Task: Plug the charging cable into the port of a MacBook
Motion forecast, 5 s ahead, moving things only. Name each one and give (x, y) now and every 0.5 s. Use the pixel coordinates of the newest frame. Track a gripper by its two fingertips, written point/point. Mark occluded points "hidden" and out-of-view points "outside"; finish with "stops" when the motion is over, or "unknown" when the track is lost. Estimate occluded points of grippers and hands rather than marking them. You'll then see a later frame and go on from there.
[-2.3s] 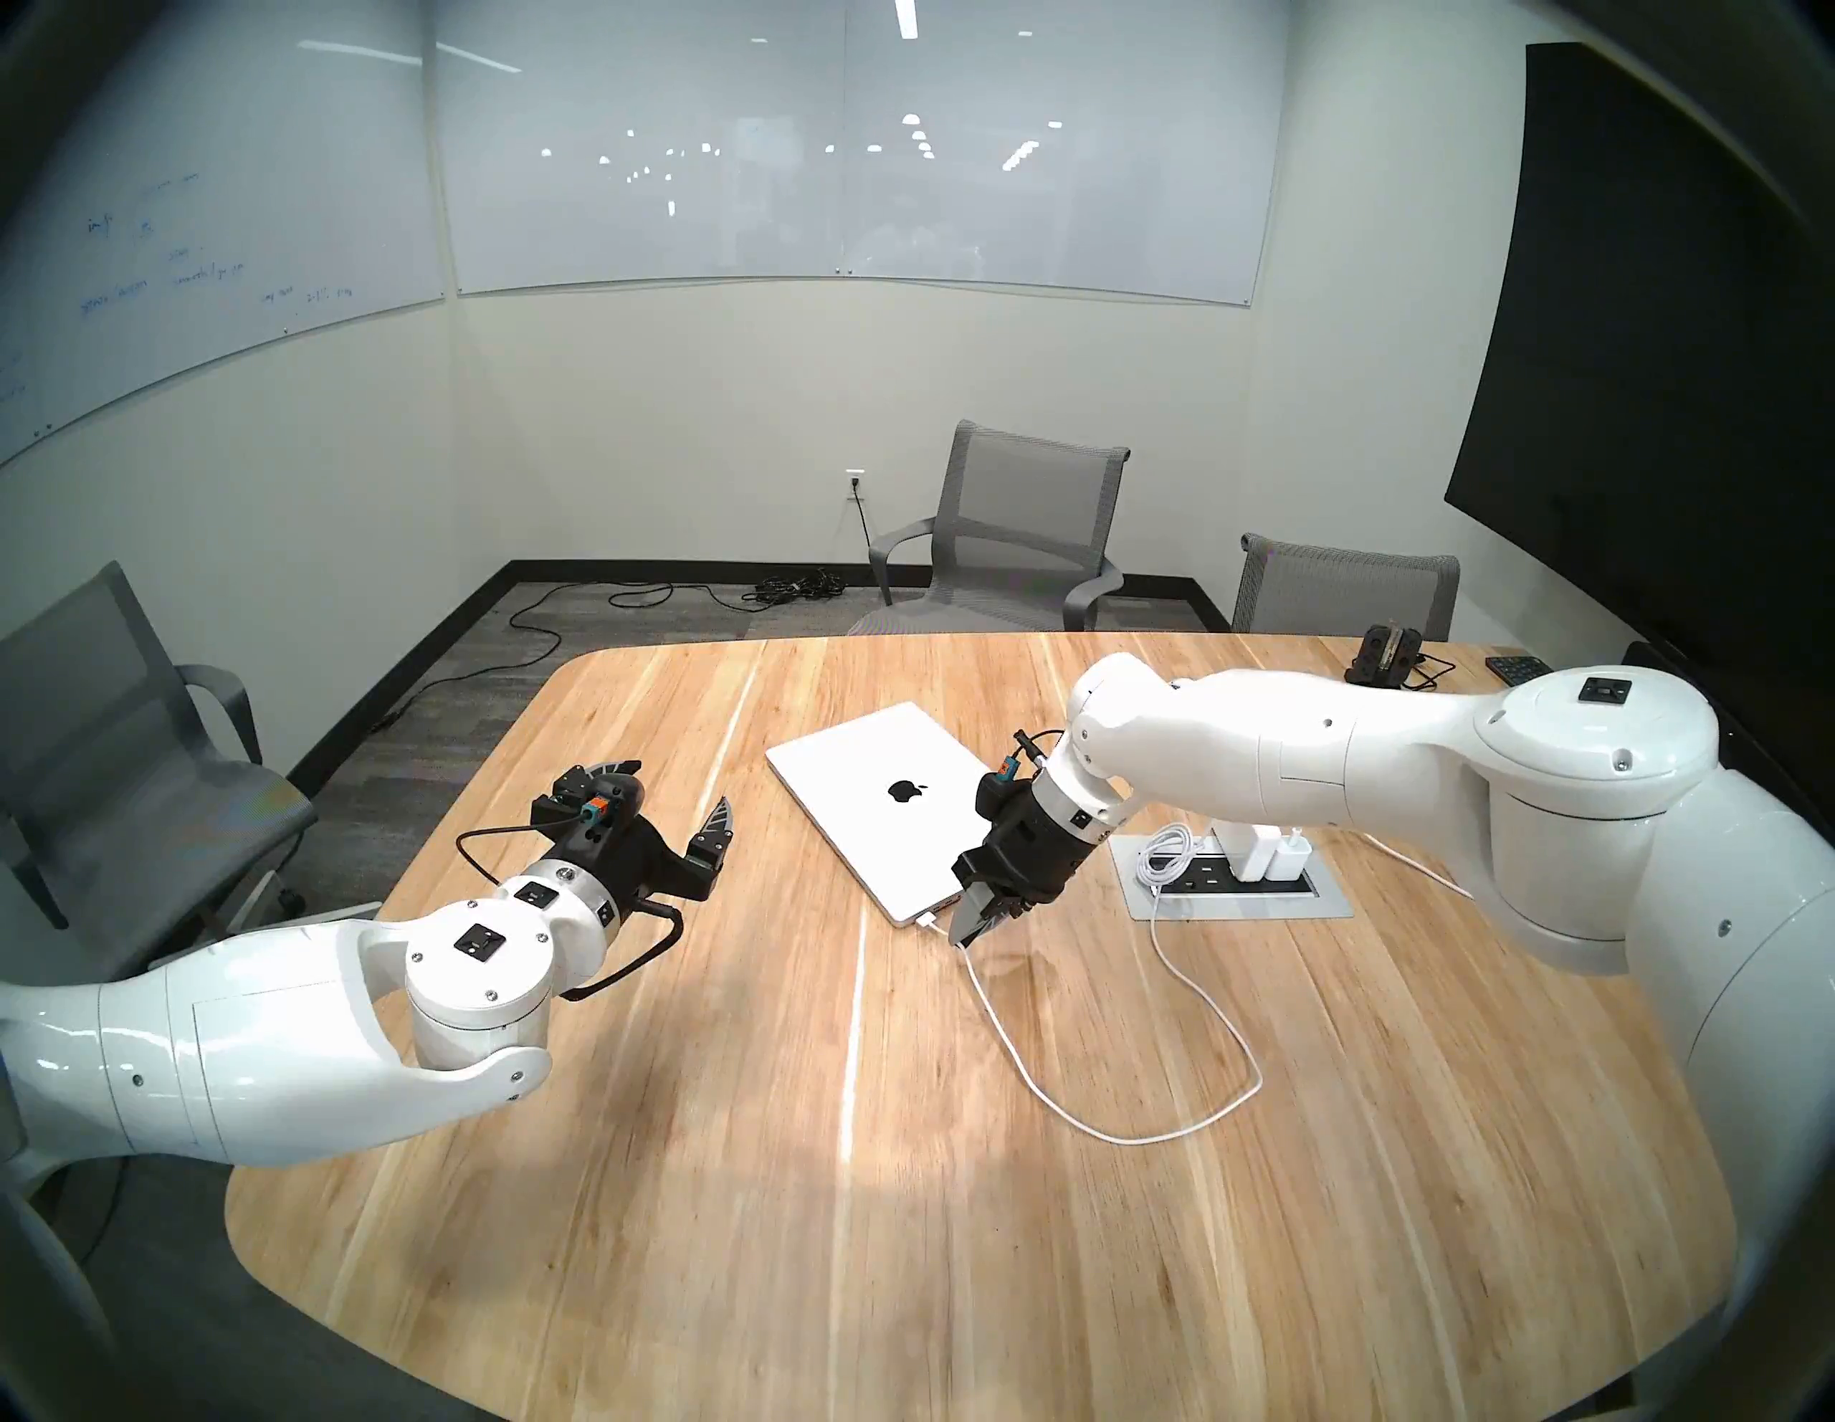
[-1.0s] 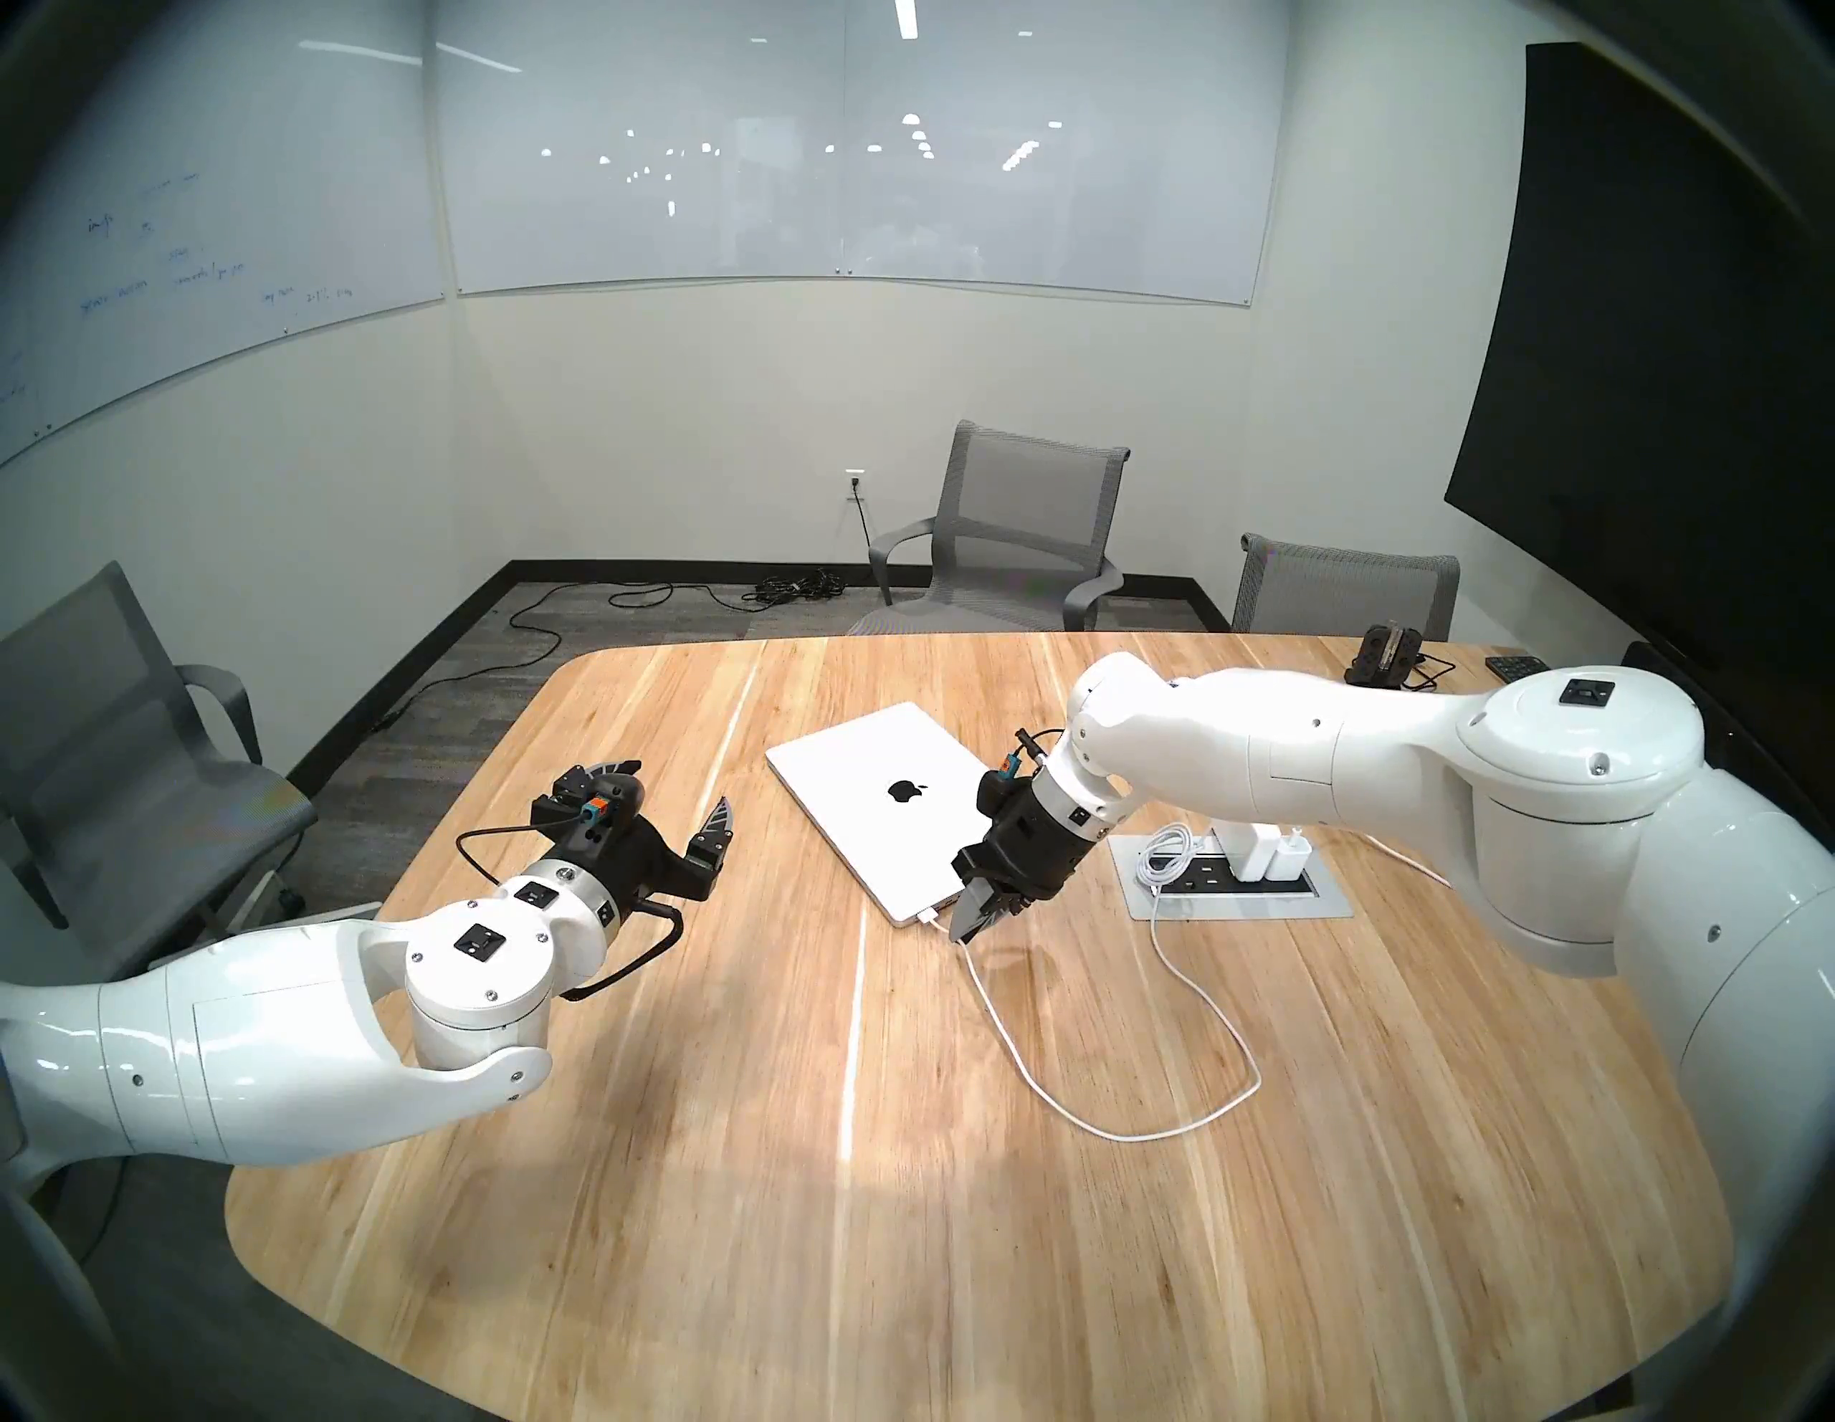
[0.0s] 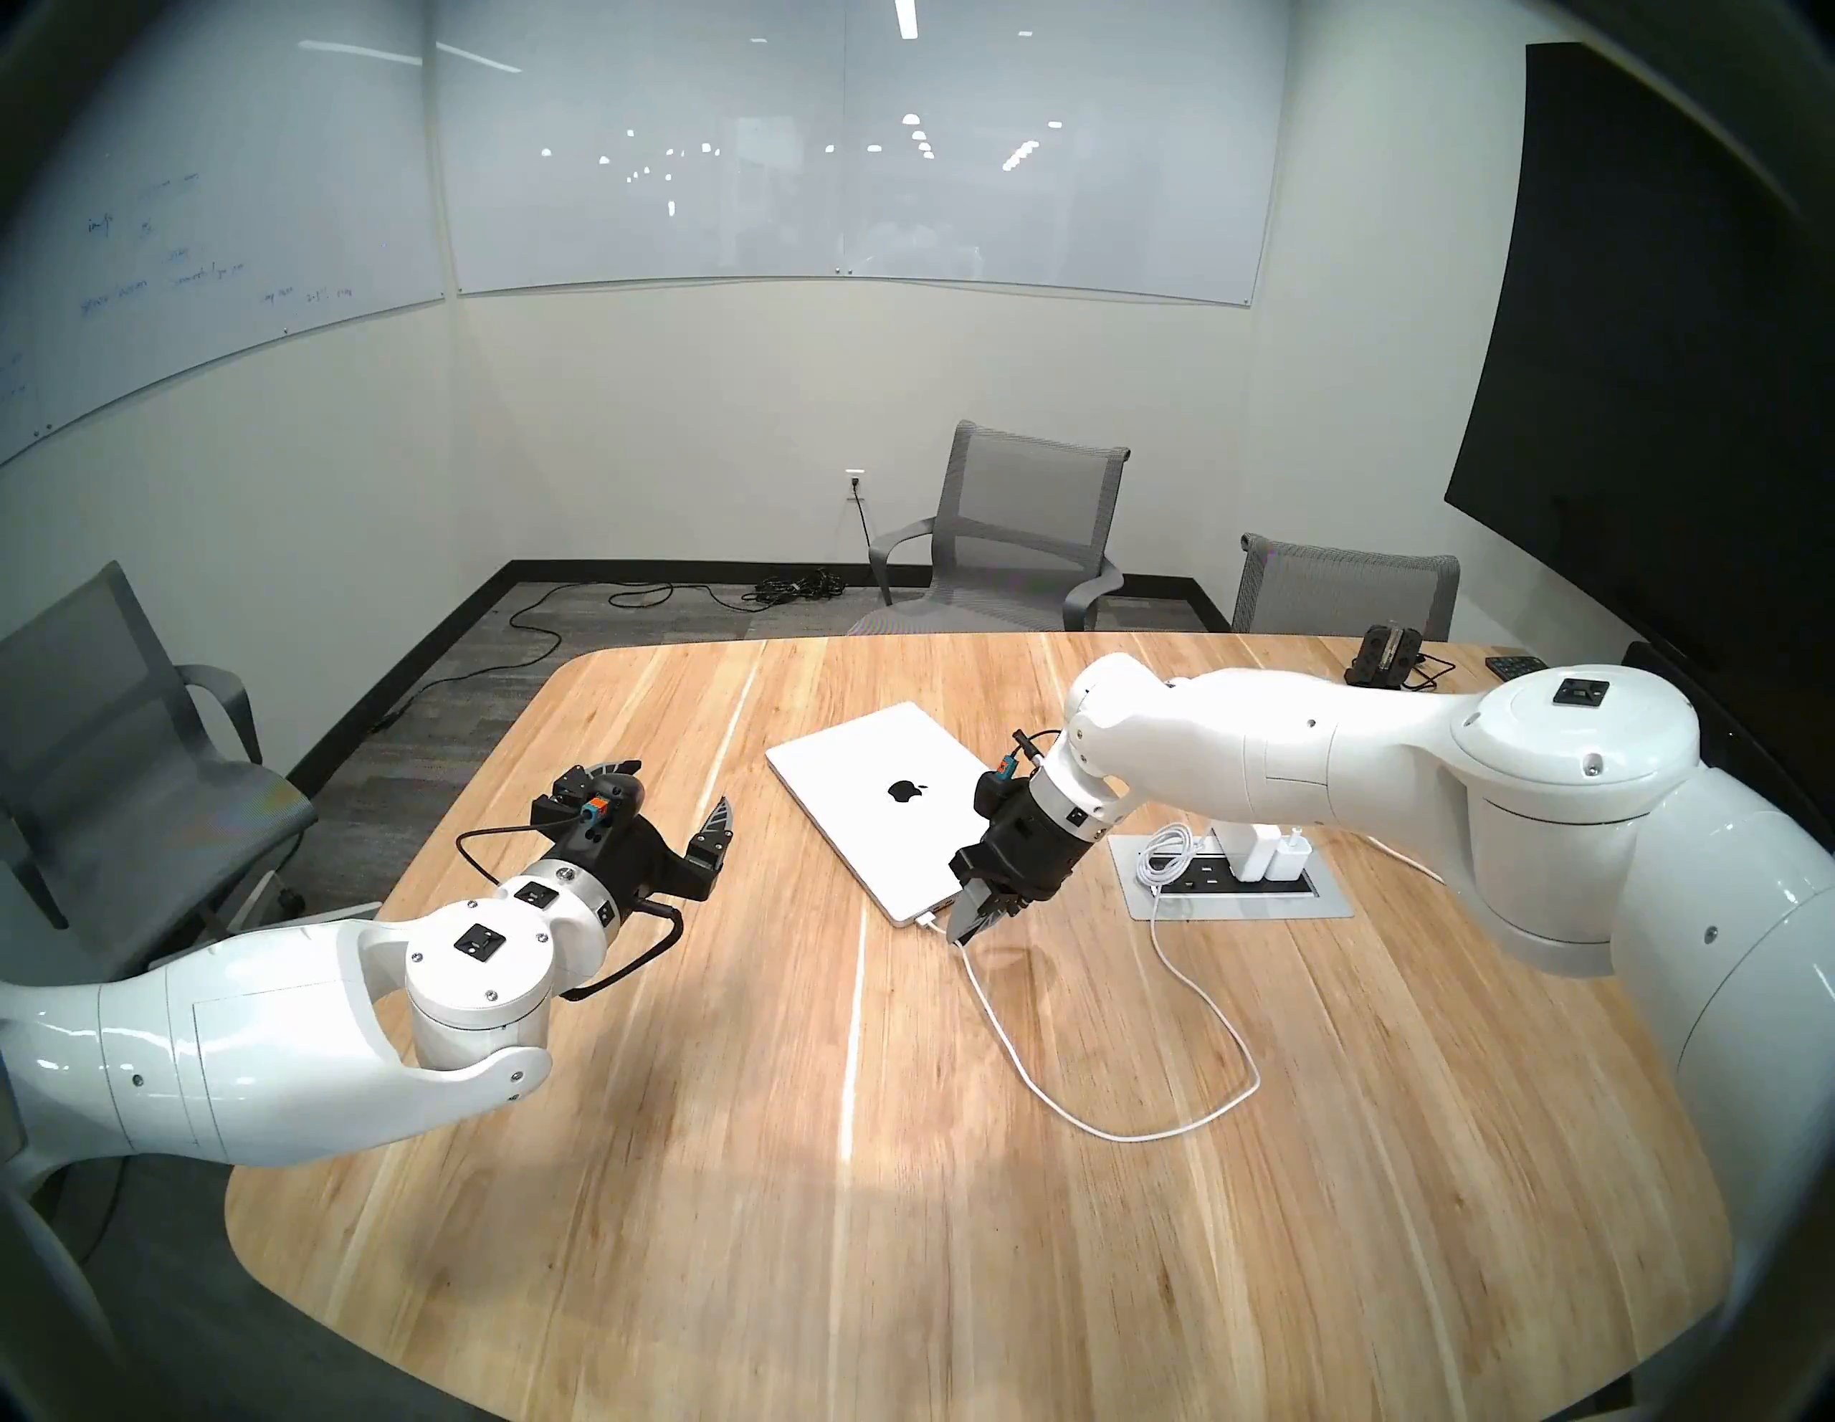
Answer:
robot's right gripper: (954, 940)/(952, 940) (952, 939)/(950, 940) (952, 940)/(950, 940) (952, 939)/(951, 939) (953, 941)/(951, 941) (943, 950)/(941, 951) (979, 948)/(926, 955) (999, 923)/(948, 940) (1015, 833)/(968, 847) (1082, 816)/(1038, 821) (1203, 805)/(1159, 806)

